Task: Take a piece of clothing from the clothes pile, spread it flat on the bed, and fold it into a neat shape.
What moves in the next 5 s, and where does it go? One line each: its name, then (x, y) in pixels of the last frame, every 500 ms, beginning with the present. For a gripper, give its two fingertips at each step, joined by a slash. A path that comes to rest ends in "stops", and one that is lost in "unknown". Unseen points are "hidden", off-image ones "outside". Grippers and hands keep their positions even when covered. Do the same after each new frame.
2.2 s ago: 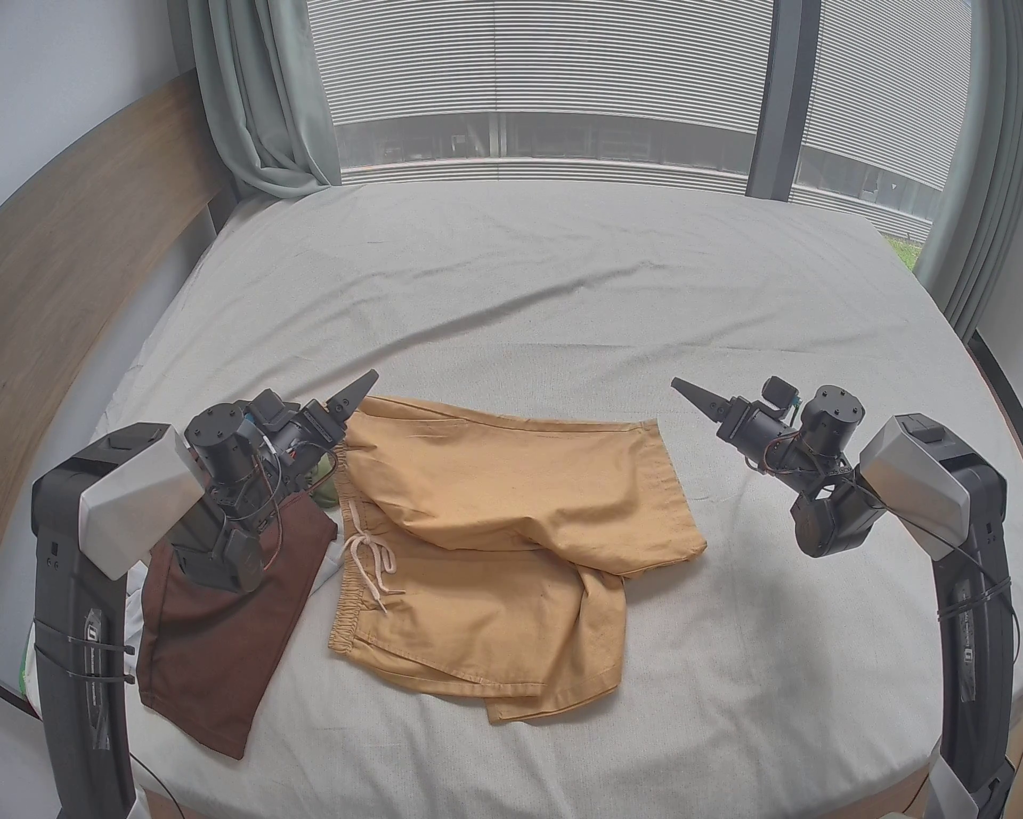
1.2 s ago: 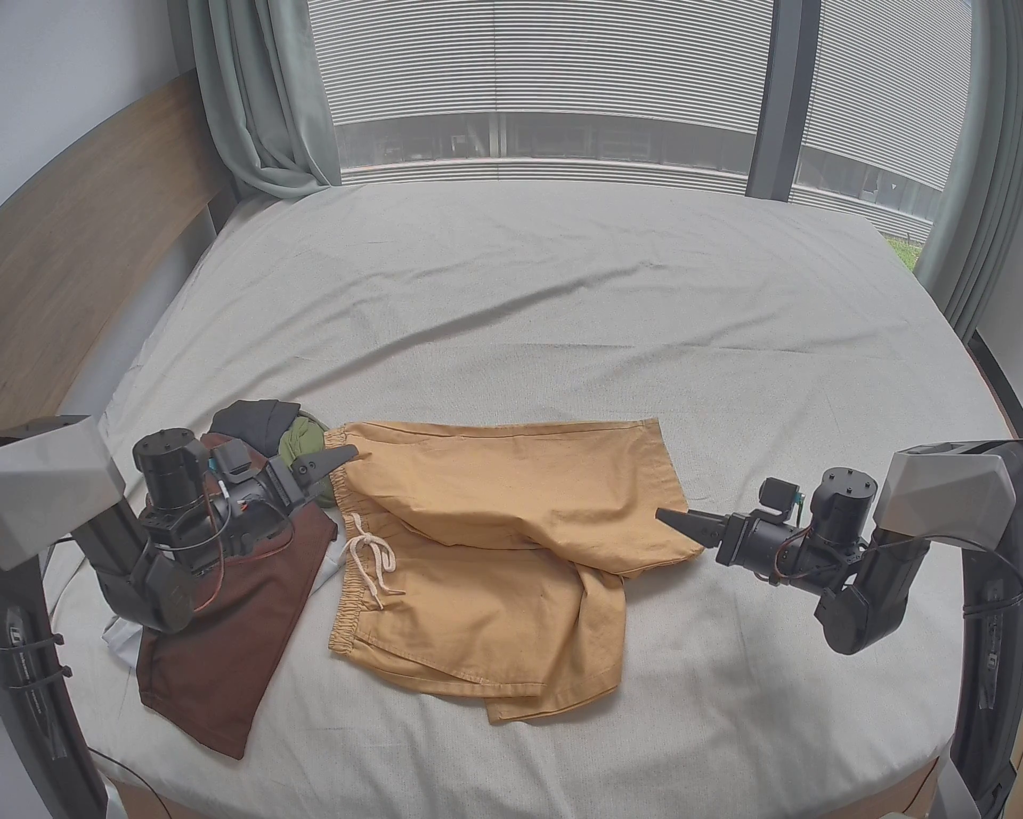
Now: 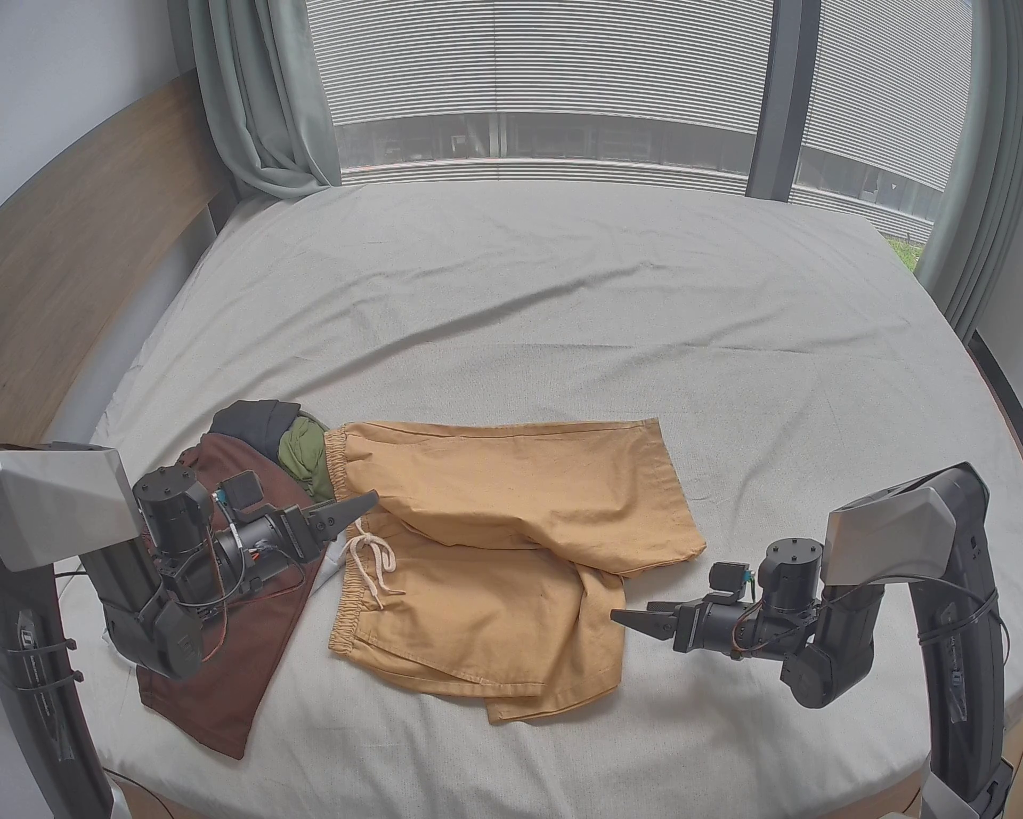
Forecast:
robot's right gripper: (615, 609)/(651, 601) (602, 618)/(640, 609) (612, 622)/(616, 621) (610, 619)/(612, 619) (590, 607)/(591, 606) (556, 591)/(557, 591) (533, 594)/(535, 593) (515, 611)/(556, 596) (551, 619)/(597, 609) (537, 628)/(582, 628) (523, 629)/(567, 632)

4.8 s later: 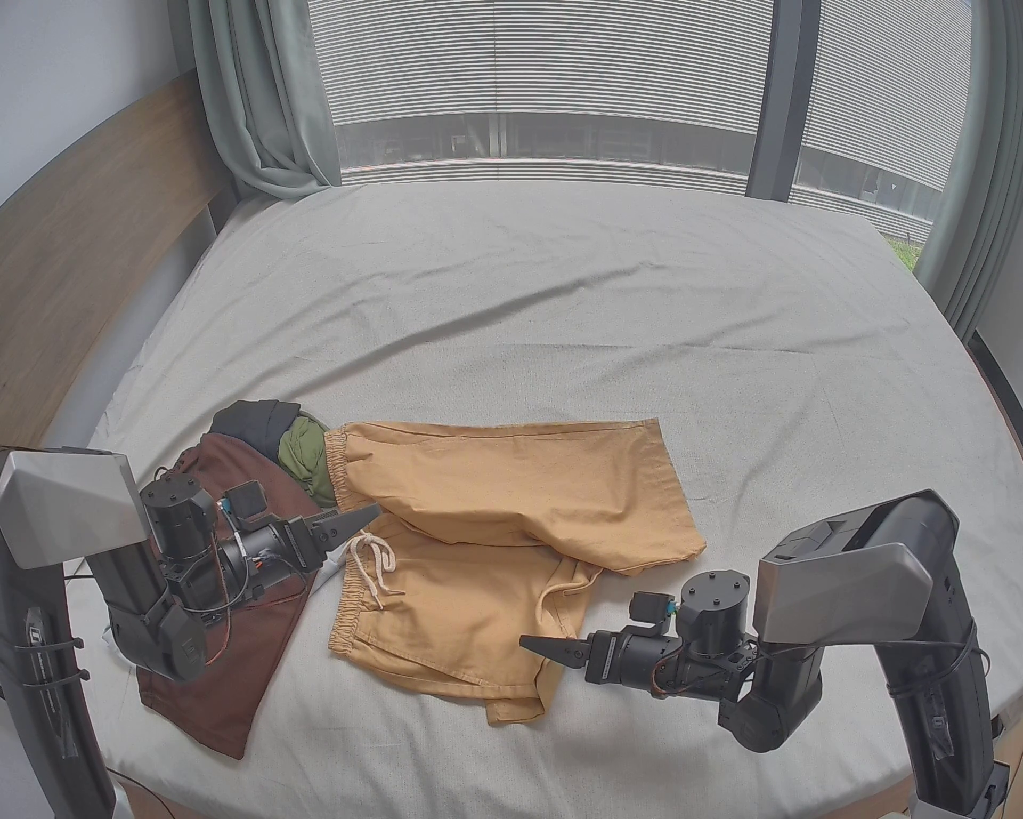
tan drawstring shorts: (496, 545) (496, 545) (496, 545) (500, 548) (505, 550) (513, 555) stops
robot's left gripper: (336, 512)/(376, 508) (338, 516)/(377, 512) (338, 517)/(378, 512) (338, 515)/(378, 512) (339, 516)/(379, 512) (339, 516)/(379, 512) (339, 516)/(379, 512) (337, 520)/(377, 516) (339, 549)/(378, 545) stops
robot's right gripper: (524, 634)/(568, 637) (561, 614)/(564, 615) (567, 613)/(568, 614) (621, 595)/(623, 595) (687, 561)/(689, 561) (718, 537)/(720, 538) (718, 535)/(720, 536) (687, 559)/(728, 574) (654, 630)/(701, 632) (636, 669)/(685, 666) (613, 684)/(662, 684)

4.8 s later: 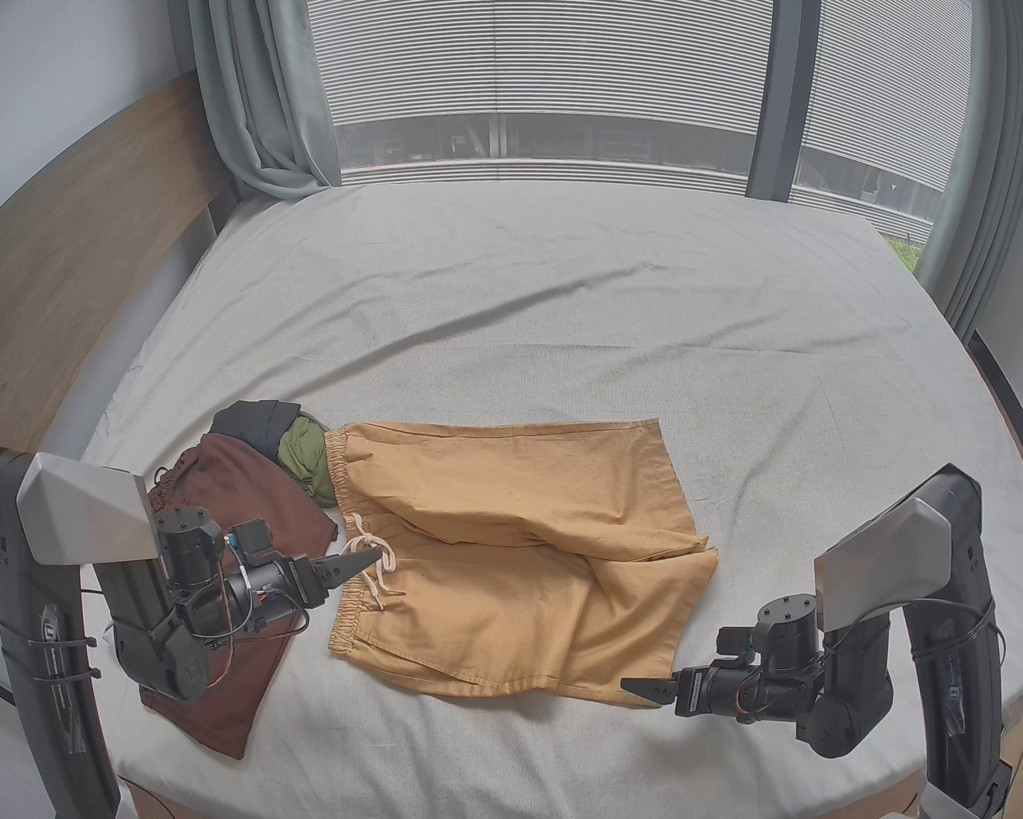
robot's left gripper: (338, 555)/(377, 550) (338, 554)/(377, 549) (338, 554)/(378, 549) (338, 554)/(378, 550) (334, 595)/(370, 588) (325, 623)/(365, 624) (330, 636)/(369, 636) (338, 635)/(377, 635) (355, 635)/(359, 635) (353, 643)/(356, 643) (340, 664)/(343, 664)
robot's right gripper: (623, 683)/(672, 678) (601, 681)/(650, 684) (608, 673)/(656, 676) (634, 679)/(637, 679) (636, 678)/(638, 679) (636, 679)/(638, 679) (636, 680)/(639, 680) (636, 679)/(639, 680) (637, 679)/(640, 679) (649, 690)/(652, 689) (689, 712)/(692, 712)

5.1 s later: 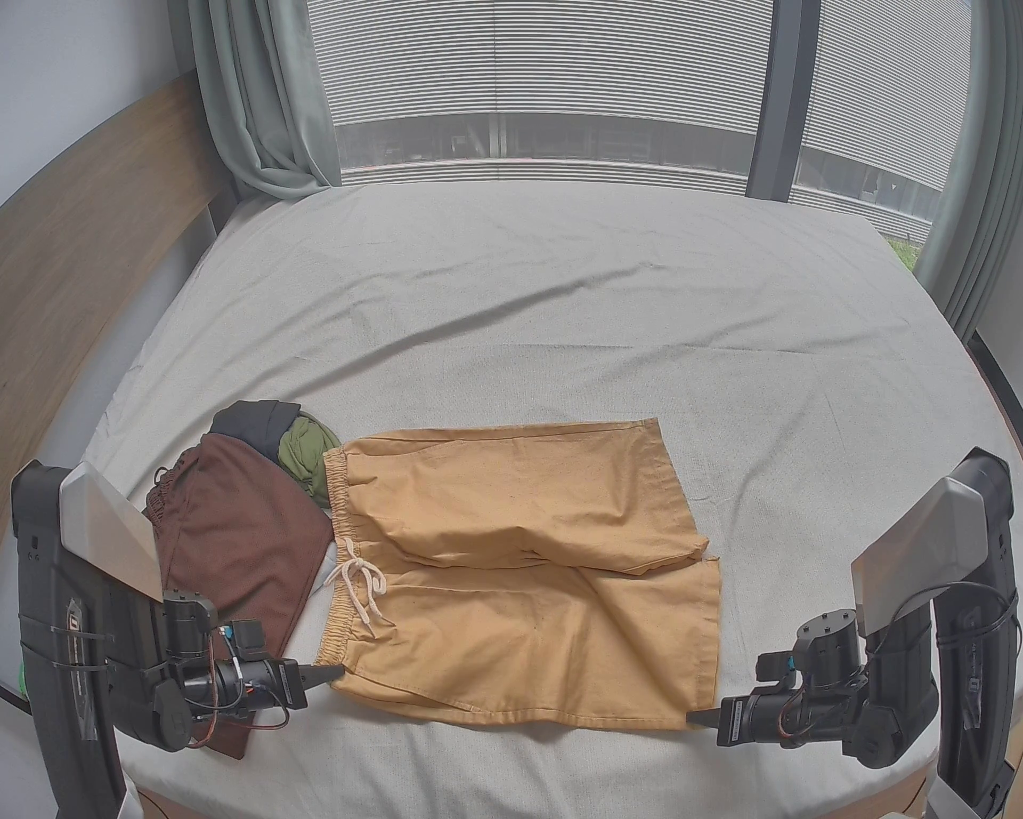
tan drawstring shorts: (521, 577) (521, 587) (521, 591) (521, 592) (520, 587) (519, 578) (518, 569) (515, 560) (511, 544) (513, 527) (518, 514)
robot's left gripper: (337, 670)/(340, 671) (329, 696)/(333, 697) (325, 697)/(328, 698) (327, 697)/(330, 698) (327, 673)/(330, 674) (327, 630)/(330, 630) (326, 606)/(329, 606) (323, 590)/(325, 590) (316, 570)/(319, 569) (309, 549)/(311, 548) (304, 529)/(306, 527)
robot's right gripper: (690, 713)/(693, 712) (694, 716)/(697, 715) (701, 717)/(704, 717) (698, 719)/(701, 719) (698, 697)/(701, 697) (698, 665)/(700, 665) (697, 636)/(700, 636) (705, 606)/(707, 606) (714, 567)/(716, 567) (727, 497)/(729, 498) (708, 443)/(710, 444)

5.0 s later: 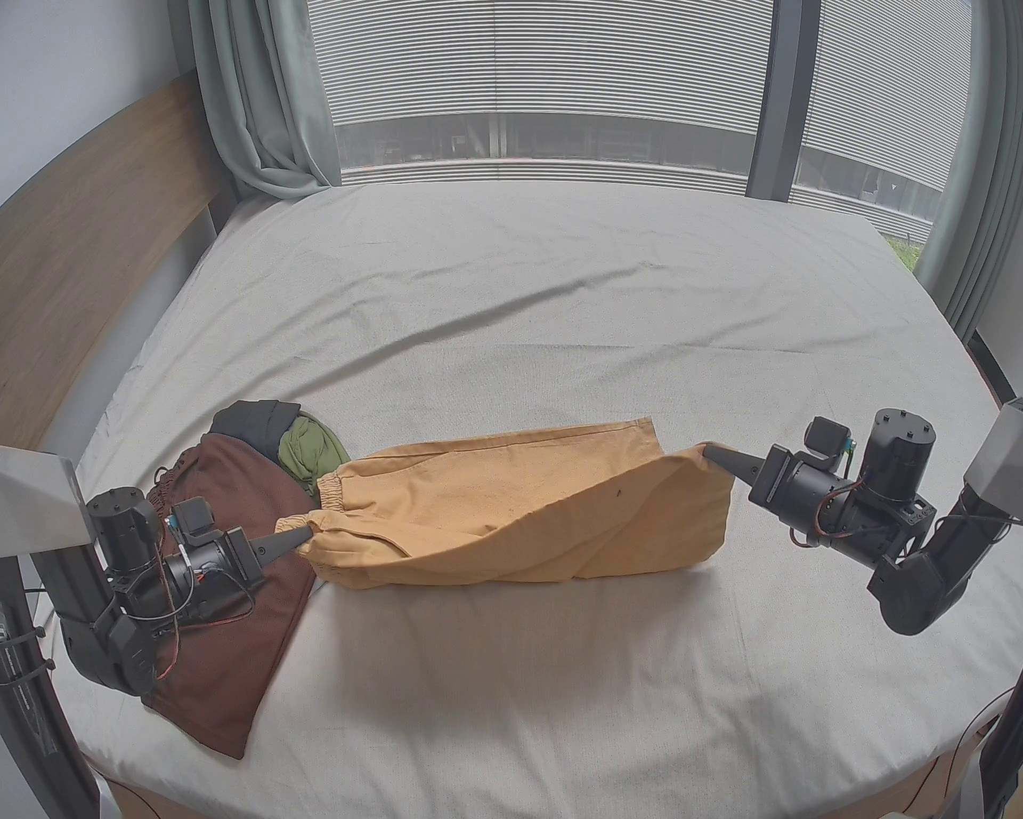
robot's left gripper: (304, 529)/(306, 527) (312, 512)/(315, 510) (316, 491)/(318, 488) (321, 482)/(323, 479) (325, 488)/(327, 486) (326, 489)/(329, 487) (305, 491)/(337, 461) (303, 478)/(336, 450) (297, 471)/(336, 456) (286, 466)/(338, 478) (287, 474)/(339, 489)
robot's right gripper: (708, 443)/(710, 444) (694, 405)/(696, 406) (682, 395)/(683, 397) (668, 389)/(669, 391) (659, 405)/(661, 407) (657, 414)/(659, 415) (635, 405)/(672, 427) (609, 456)/(653, 473) (582, 485)/(633, 498) (571, 522)/(625, 532) (575, 562)/(628, 572)

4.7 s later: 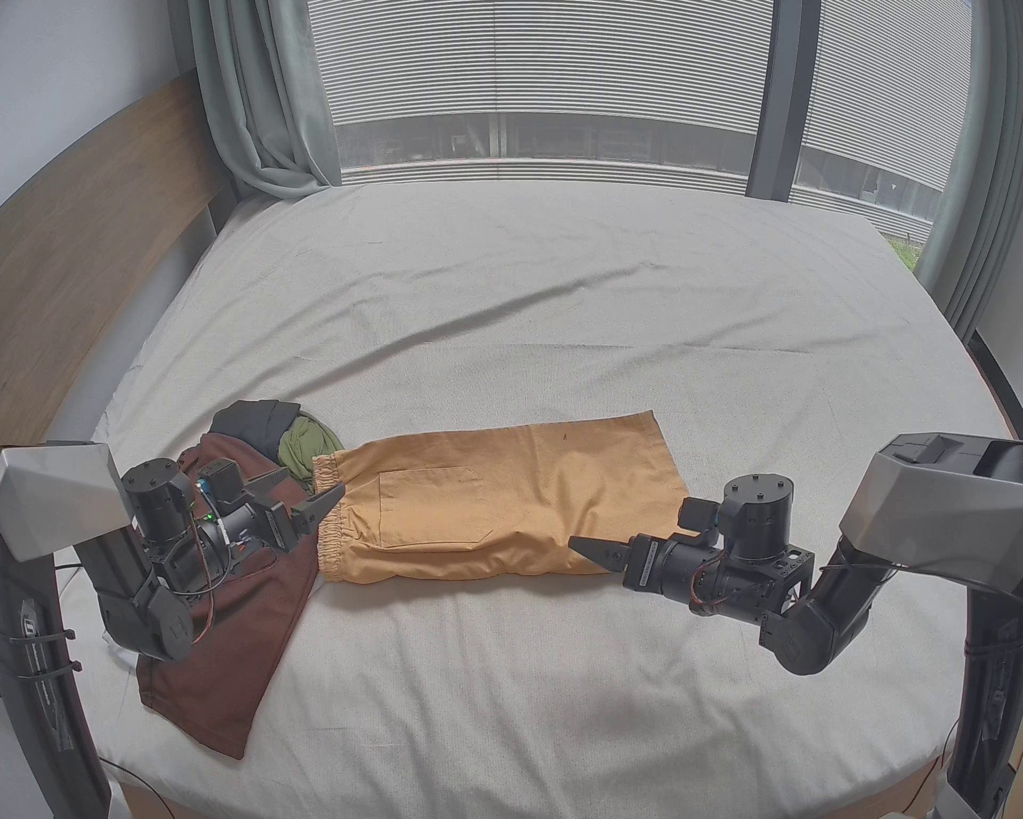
tan drawstring shorts: (510, 504) (510, 504) (510, 504) (510, 504) (510, 504) (510, 504) (519, 517) (538, 535) (556, 556) (566, 571) (567, 573)
robot's left gripper: (286, 471)/(339, 486) (287, 477)/(340, 491) (288, 479)/(339, 492) (288, 479)/(340, 491) (284, 476)/(335, 486) (284, 476)/(334, 483) (286, 477)/(336, 485) (290, 477)/(340, 486) (301, 483)/(347, 492) (317, 501)/(362, 510) (324, 509)/(367, 517)
robot's right gripper: (574, 542)/(628, 552) (573, 568)/(626, 579) (559, 559)/(608, 577) (544, 536)/(589, 560) (545, 518)/(589, 545) (569, 532)/(572, 534) (588, 552)/(592, 553) (615, 571)/(620, 573) (640, 598)/(644, 599) (648, 622)/(652, 623) (622, 646)/(679, 649)

